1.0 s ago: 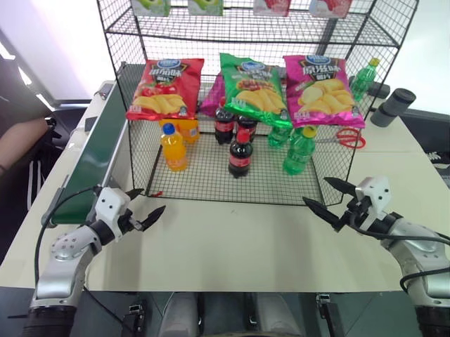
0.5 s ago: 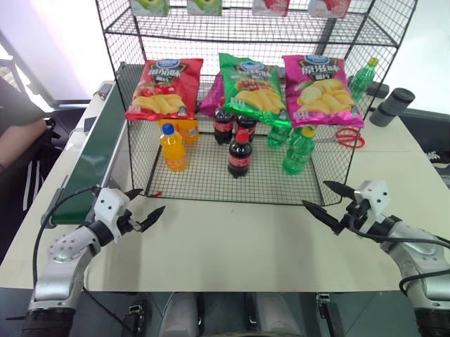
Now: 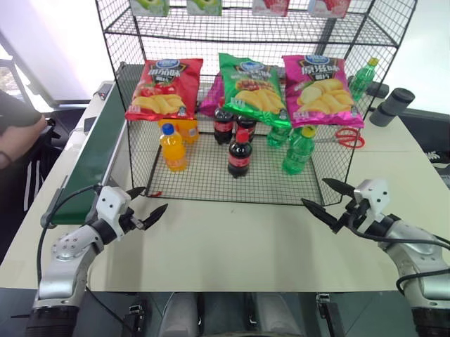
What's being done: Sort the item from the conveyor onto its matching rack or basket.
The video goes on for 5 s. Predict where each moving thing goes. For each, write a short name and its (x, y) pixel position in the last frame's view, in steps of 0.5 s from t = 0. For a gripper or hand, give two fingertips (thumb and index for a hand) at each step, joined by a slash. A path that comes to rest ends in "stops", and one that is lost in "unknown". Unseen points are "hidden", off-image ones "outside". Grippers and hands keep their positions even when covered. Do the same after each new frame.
cola bottle with red cap: (240, 154) (240, 154) (238, 155) (215, 147) (127, 87) (99, 44) (121, 55) (115, 70) (107, 84) (97, 102) (84, 124)
left gripper: (146, 187)/(168, 204) (147, 185)/(170, 201) (147, 186)/(169, 201) (148, 185)/(170, 201) (149, 184)/(172, 201) (149, 183)/(172, 199) (138, 173)/(163, 186) (91, 157)/(122, 161) (73, 164)/(108, 163) (70, 164)/(105, 161) (59, 168)/(94, 162)
right gripper: (321, 178)/(301, 198) (320, 177)/(298, 196) (318, 177)/(296, 196) (317, 175)/(294, 194) (316, 175)/(293, 194) (314, 174)/(292, 194) (312, 174)/(290, 194) (289, 175)/(270, 196) (251, 179)/(235, 206) (229, 185)/(215, 217) (228, 185)/(213, 218)
person's hand: (44, 129)/(46, 122) (89, 145)/(85, 135) (242, 140)/(252, 132) (208, 131)/(220, 131) (109, 65)/(122, 65) (82, 23)/(94, 21) (91, 24)/(99, 21) (37, 21)/(30, 7) outside outside outside

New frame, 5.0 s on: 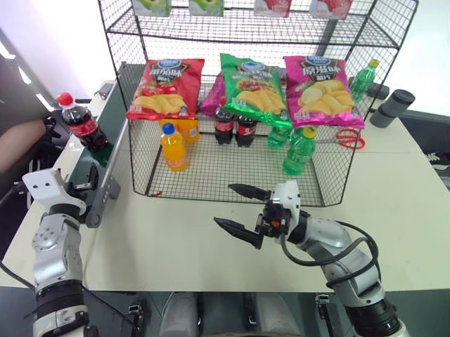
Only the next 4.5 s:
cola bottle with red cap: (84, 124) (68, 157) (58, 158) (100, 154) (174, 173) (233, 188) (236, 173) (239, 157) stops
left gripper: (59, 168)/(94, 162) (60, 168)/(93, 165) (57, 163)/(88, 158) (102, 158)/(129, 164) (172, 173)/(191, 194) (227, 182)/(241, 221) (196, 179)/(215, 207) (165, 176)/(188, 193) (170, 173)/(193, 191) (173, 174)/(195, 192)
right gripper: (228, 185)/(213, 218) (228, 185)/(213, 217) (227, 186)/(213, 218) (232, 184)/(215, 213) (238, 182)/(217, 207) (243, 181)/(218, 202) (246, 167)/(223, 181) (250, 154)/(227, 159) (251, 147)/(228, 157) (258, 148)/(236, 162)

